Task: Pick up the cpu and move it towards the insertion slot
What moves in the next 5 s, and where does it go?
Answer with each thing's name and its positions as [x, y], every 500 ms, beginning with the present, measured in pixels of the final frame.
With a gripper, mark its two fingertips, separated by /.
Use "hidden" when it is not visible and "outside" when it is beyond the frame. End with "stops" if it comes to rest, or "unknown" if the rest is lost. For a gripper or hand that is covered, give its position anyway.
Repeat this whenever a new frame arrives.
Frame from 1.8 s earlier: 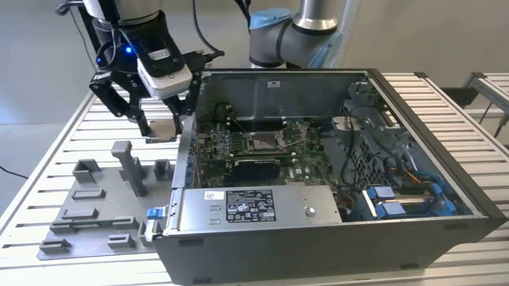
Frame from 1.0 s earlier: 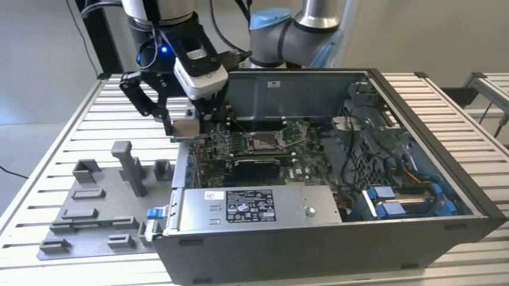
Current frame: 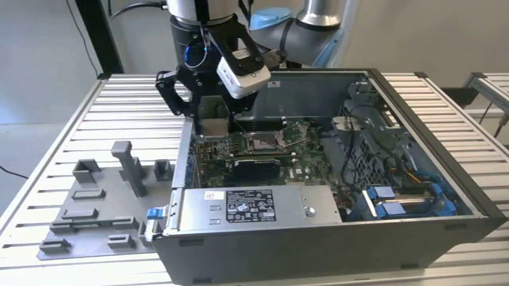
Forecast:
square silver CPU chip: [213, 128] [225, 127] [238, 126] [249, 126] [260, 126] [270, 126] [279, 125] [286, 125] [291, 125] stops
gripper: [212, 131]/[212, 131] [224, 131]/[224, 131] [235, 131]/[235, 131] [246, 131]/[246, 131] [257, 130]/[257, 130] [267, 130]/[267, 130] [276, 130]/[276, 130] [284, 130]/[284, 130] [289, 130]/[289, 130] stops

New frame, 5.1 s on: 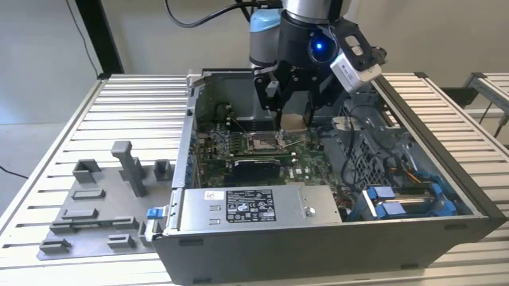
square silver CPU chip: [293, 122] [291, 118] [289, 113] [287, 109] [283, 104] [278, 100] [274, 96] [273, 94] [270, 90] stops
gripper: [290, 128]/[290, 128] [288, 123]/[288, 123] [287, 118]/[287, 118] [285, 113]/[285, 113] [281, 108]/[281, 108] [276, 102]/[276, 102] [272, 98]/[272, 98] [271, 96]/[271, 96] [269, 92]/[269, 92] stops

